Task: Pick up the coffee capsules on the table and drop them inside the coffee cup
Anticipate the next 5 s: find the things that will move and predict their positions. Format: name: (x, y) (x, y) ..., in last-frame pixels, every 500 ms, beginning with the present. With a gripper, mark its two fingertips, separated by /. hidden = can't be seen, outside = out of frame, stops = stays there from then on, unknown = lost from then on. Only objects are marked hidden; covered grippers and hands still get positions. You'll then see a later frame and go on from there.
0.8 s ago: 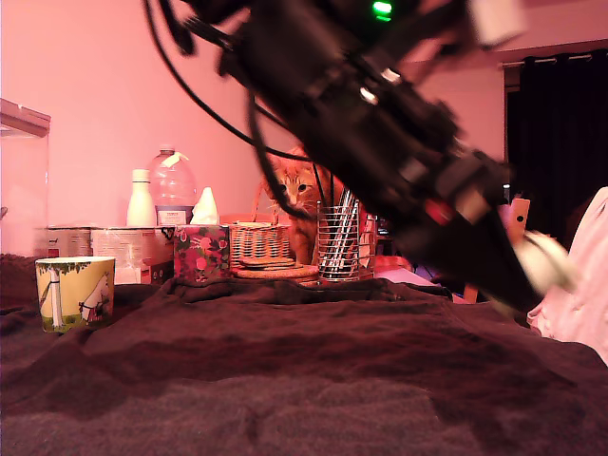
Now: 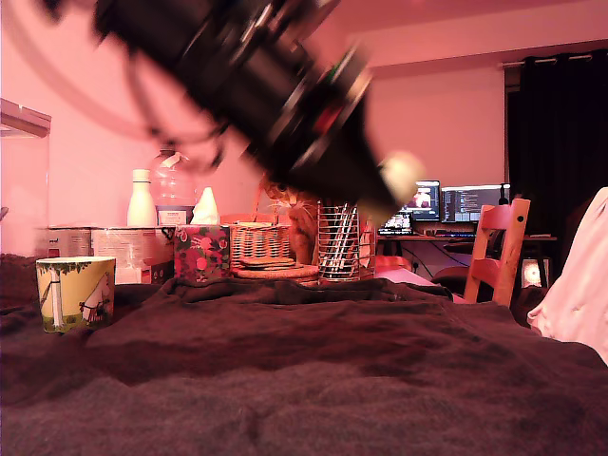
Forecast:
pale coffee capsule: (397, 179) (265, 167) (148, 158) (91, 157) (34, 157) (27, 172) (52, 197) (72, 218) (70, 220) hidden hidden
gripper: (378, 209)/(397, 207) (256, 180)/(273, 176) (124, 174)/(142, 171) (10, 192)/(32, 190) outside/(12, 182) (12, 208)/(34, 206) (56, 222)/(75, 220) (61, 229)/(80, 227) (56, 232)/(83, 228) (59, 230)/(82, 227) (77, 178)/(77, 178)

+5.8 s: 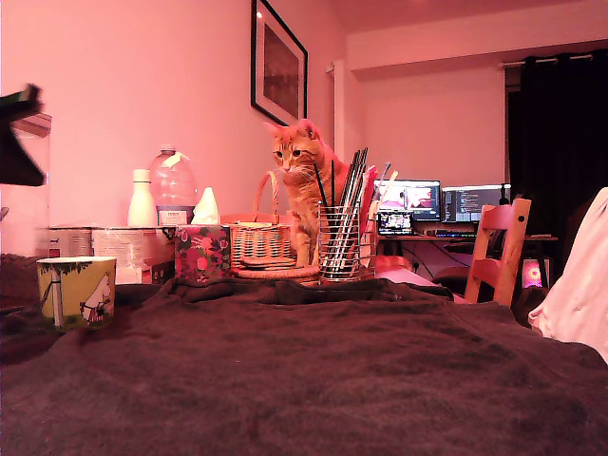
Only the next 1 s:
gripper: (44, 176)/(44, 176) outside outside

